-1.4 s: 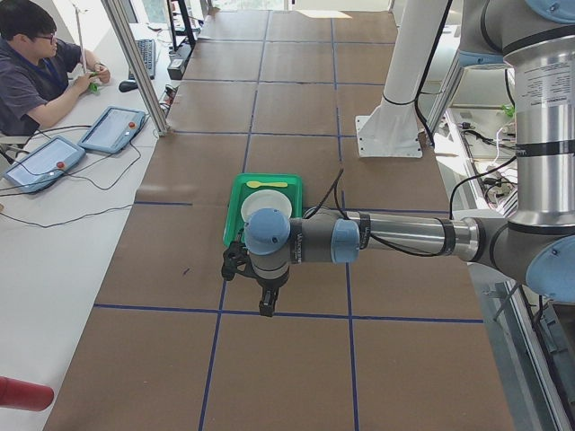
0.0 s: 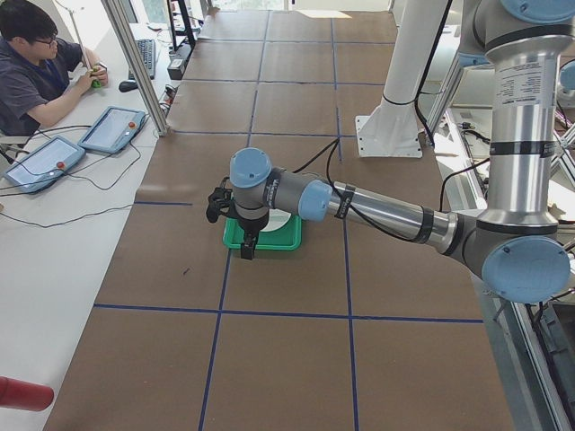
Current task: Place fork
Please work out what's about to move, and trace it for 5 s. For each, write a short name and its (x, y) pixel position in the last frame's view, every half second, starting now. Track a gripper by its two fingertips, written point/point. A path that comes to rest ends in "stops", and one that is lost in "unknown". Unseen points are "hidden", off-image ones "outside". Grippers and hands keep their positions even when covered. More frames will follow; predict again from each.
pale plastic fork: (268, 218) (268, 218) (268, 218) (268, 218) (268, 218) (268, 218) (268, 218) (269, 216) (268, 214) (257, 222) (256, 230)
black robot gripper: (246, 260)/(248, 254) (255, 240)/(256, 236) (262, 227)/(263, 222) (266, 226)/(266, 221) (269, 225)/(270, 220) (272, 224)/(272, 220) (272, 224)/(272, 221) (273, 221)/(273, 217) (273, 217)/(273, 215) (262, 226)/(262, 224) (261, 234)/(261, 231)

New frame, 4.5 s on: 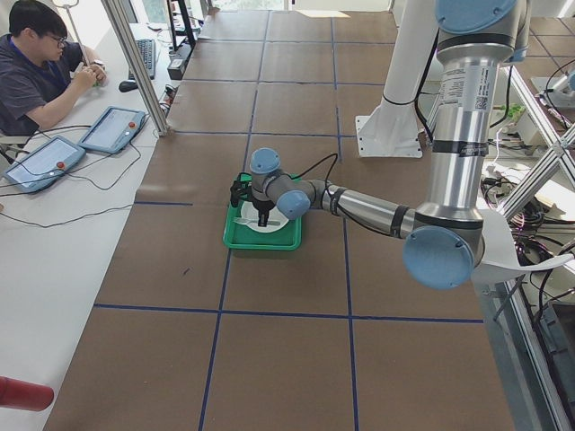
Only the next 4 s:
pale plastic fork: (257, 222) (256, 230) (255, 237) (256, 239) (258, 240) (258, 241) hidden hidden hidden
black robot gripper: (262, 226)/(262, 224) (261, 234)/(261, 231) (261, 242)/(261, 239) (261, 244)/(261, 240) (262, 246)/(262, 241) (256, 258)/(257, 253) (247, 292)/(249, 287) (244, 315)/(246, 310) (247, 318)/(249, 313)

